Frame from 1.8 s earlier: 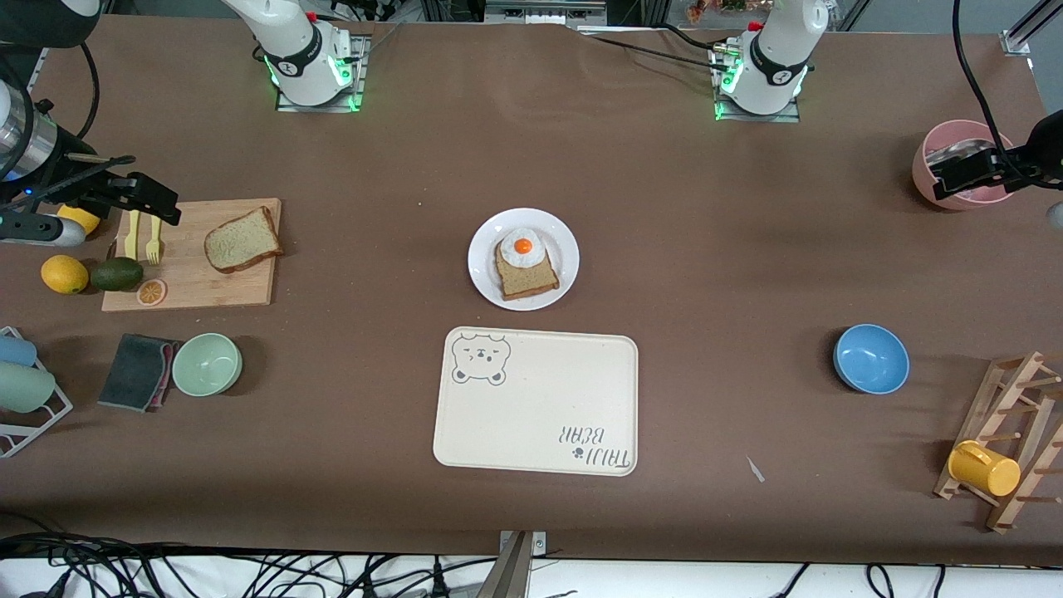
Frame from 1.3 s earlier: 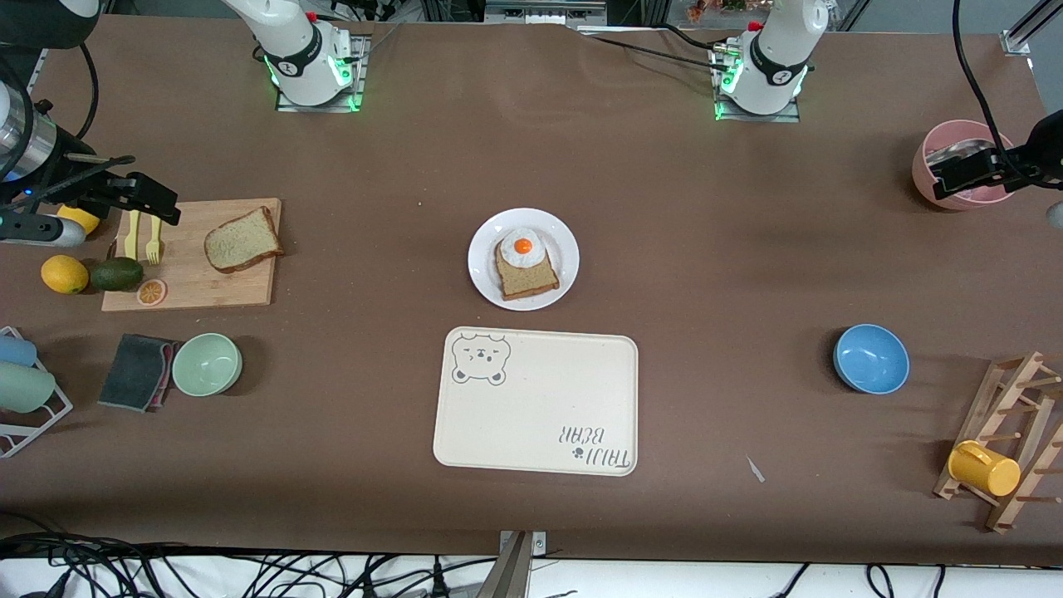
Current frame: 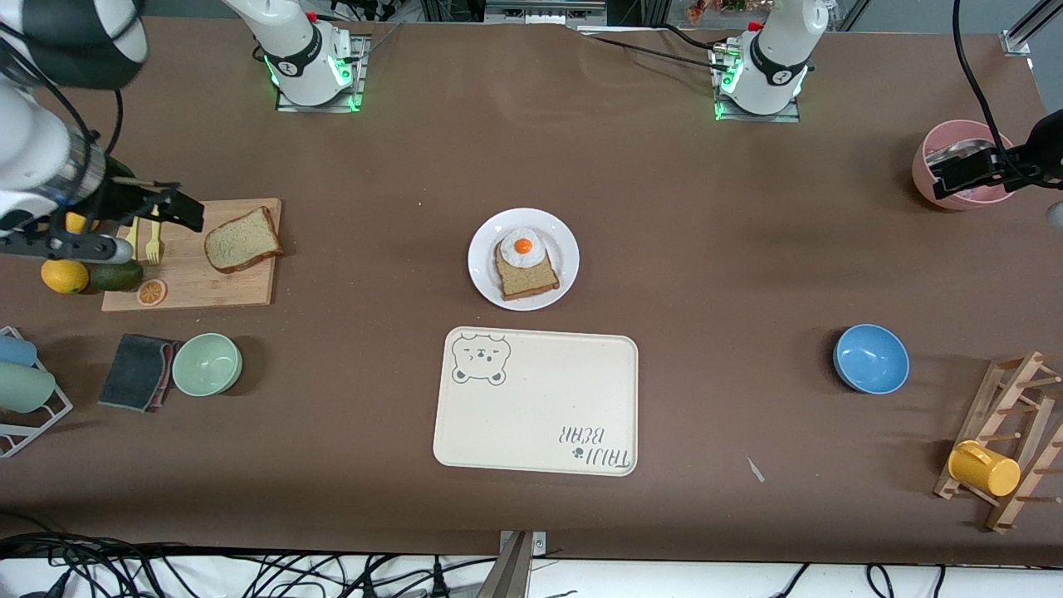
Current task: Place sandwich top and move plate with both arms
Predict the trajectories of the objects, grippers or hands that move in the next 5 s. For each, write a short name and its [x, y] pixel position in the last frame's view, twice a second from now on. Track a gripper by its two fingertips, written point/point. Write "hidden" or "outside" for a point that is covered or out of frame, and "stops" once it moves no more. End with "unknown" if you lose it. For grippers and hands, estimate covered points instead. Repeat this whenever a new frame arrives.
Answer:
robot's left gripper: [937, 191]/[1002, 185] [937, 191]/[1002, 185] [938, 191]/[1002, 185] [937, 191]/[1002, 185] [935, 191]/[999, 185] [930, 189]/[995, 185] [914, 189]/[979, 187] stops
robot's right gripper: [136, 221]/[199, 226] [197, 254]/[250, 258] [226, 253]/[274, 257] [254, 258]/[297, 260] [255, 256]/[295, 258] [259, 249]/[294, 251] [262, 248]/[281, 250] [261, 244]/[269, 245] [286, 244]/[293, 245] [373, 238]/[379, 239] [484, 234]/[490, 236]

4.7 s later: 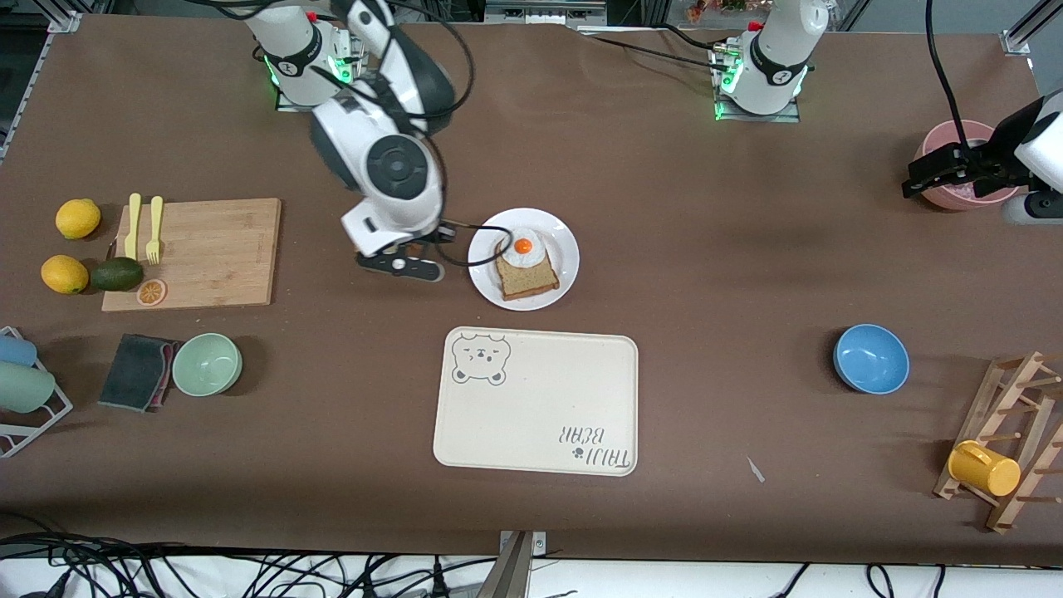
robot's left gripper: [906, 190]/[972, 190] [905, 191]/[970, 190] [901, 191]/[966, 191] [900, 191]/[965, 191] [900, 191]/[964, 191] [885, 214]/[947, 214] [841, 242]/[898, 244] [795, 264]/[847, 268] [741, 279]/[787, 283] [676, 268]/[713, 269] [632, 254]/[663, 259]
robot's right gripper: [414, 237]/[421, 239] [513, 243]/[519, 244] [537, 243]/[543, 244] [523, 249]/[547, 257] [498, 257]/[544, 273] [397, 265]/[450, 280] [255, 269]/[311, 279] [163, 249]/[223, 257] [132, 215]/[191, 224] [124, 198]/[182, 208] [129, 203]/[187, 214]

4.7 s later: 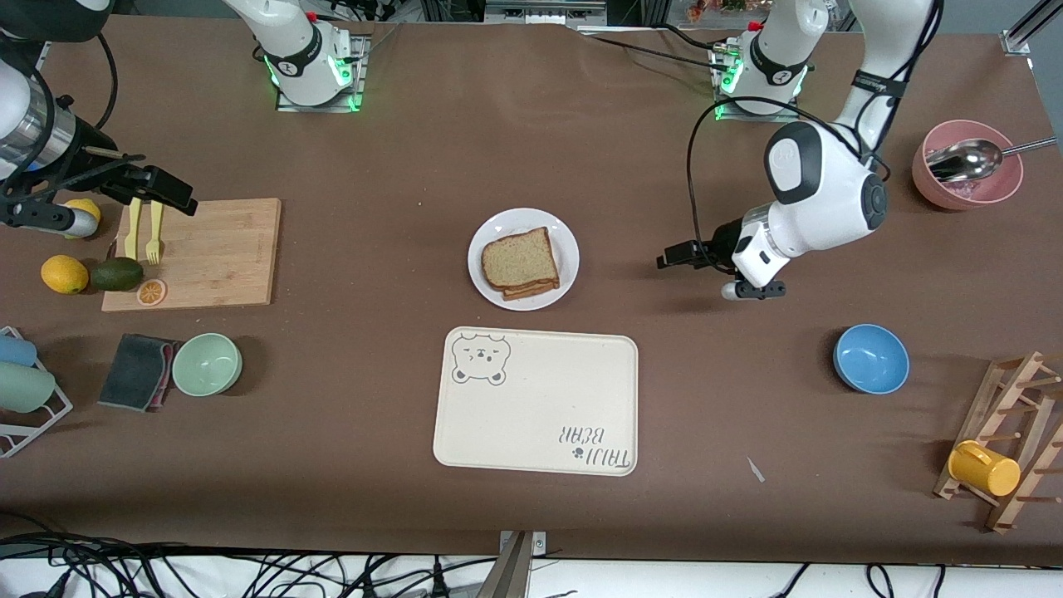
plain bread slice: [520, 259] [520, 259] [520, 259] [520, 259] [520, 259] [520, 259] [520, 259] [520, 259] [519, 260] [519, 270] [520, 283]
white round plate: [523, 259] [523, 259] [523, 259] [523, 259] [523, 259] [523, 259] [523, 259] [523, 259] [523, 259] [523, 268] [523, 281]
robot's left gripper: [659, 264]/[693, 265] [617, 250]/[644, 256] [579, 248]/[601, 253] [559, 250]/[581, 253] [557, 252]/[574, 255] [555, 253]/[567, 257] [557, 254]/[564, 257] [558, 255]/[563, 256] [559, 255]/[562, 256] [558, 255]/[559, 256] [560, 267]/[561, 267]
robot's right gripper: [133, 199]/[191, 209] [127, 208]/[186, 220] [130, 212]/[189, 223] [135, 215]/[196, 225] [135, 225]/[194, 235] [127, 229]/[185, 240] [124, 231]/[182, 242] [127, 231]/[185, 242] [129, 235]/[188, 245] [118, 229]/[179, 237] [119, 229]/[181, 232]

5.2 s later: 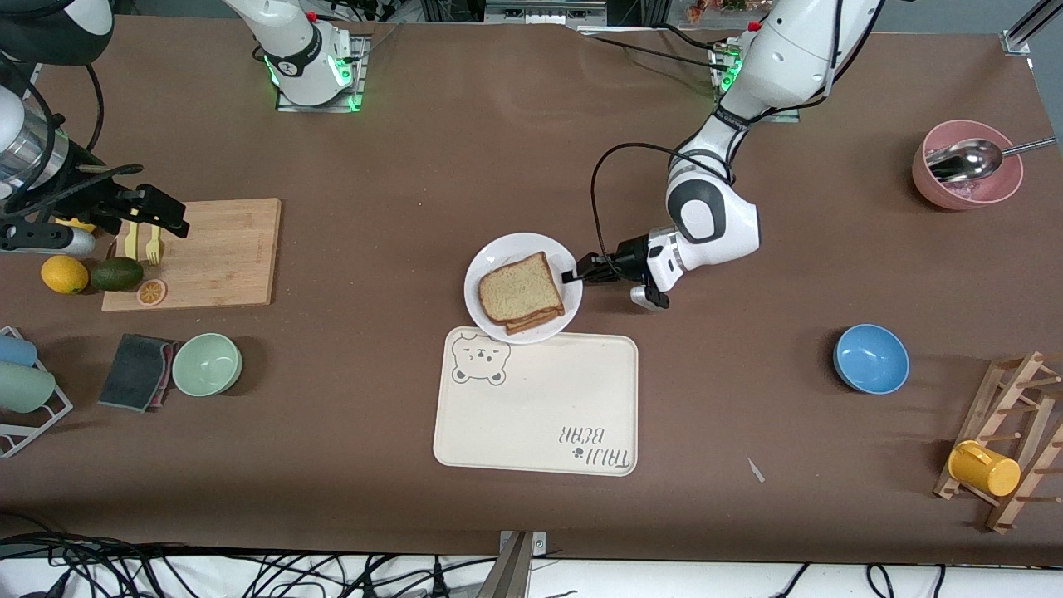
plain bread slice: [520, 289] [539, 340] [558, 391] [561, 408] [555, 407] stops
white round plate: [523, 287] [540, 337] [557, 387] [559, 403] [554, 401] stops
robot's left gripper: [562, 279]/[563, 279] [570, 309]/[571, 309] [598, 371]/[599, 371] [590, 385]/[590, 385] [583, 380]/[584, 380] [580, 380]/[589, 378] [594, 365]/[604, 364] [628, 345]/[641, 344] [665, 309]/[687, 313] [704, 286]/[735, 296] [750, 253]/[793, 267]

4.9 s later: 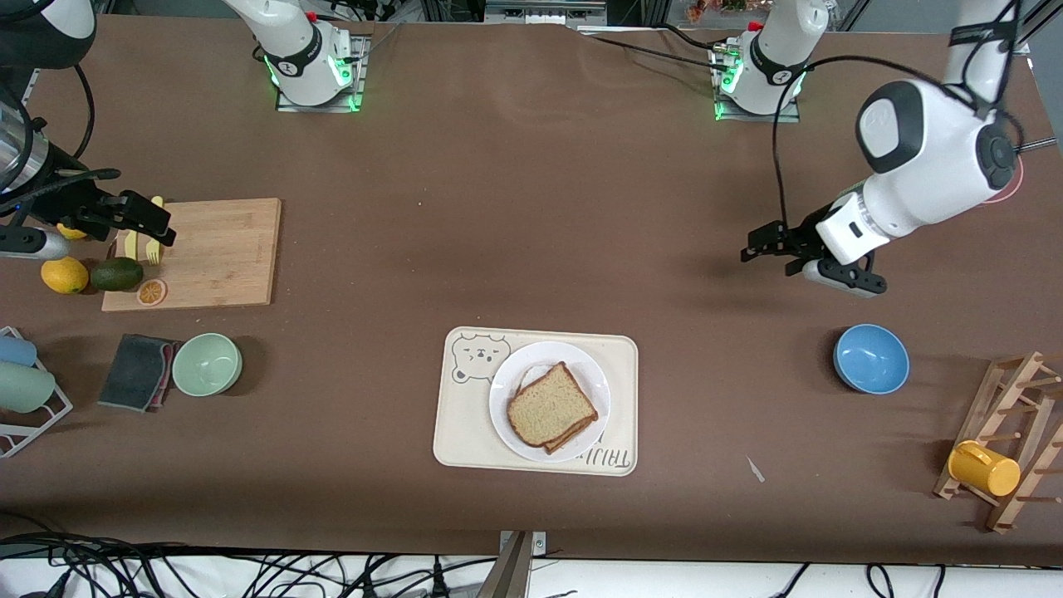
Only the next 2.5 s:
robot's left gripper: [742, 258]/[783, 271] [804, 233]/[860, 244] [851, 212]/[917, 216] [888, 208]/[957, 207] [897, 199]/[969, 198] [900, 199]/[972, 199]

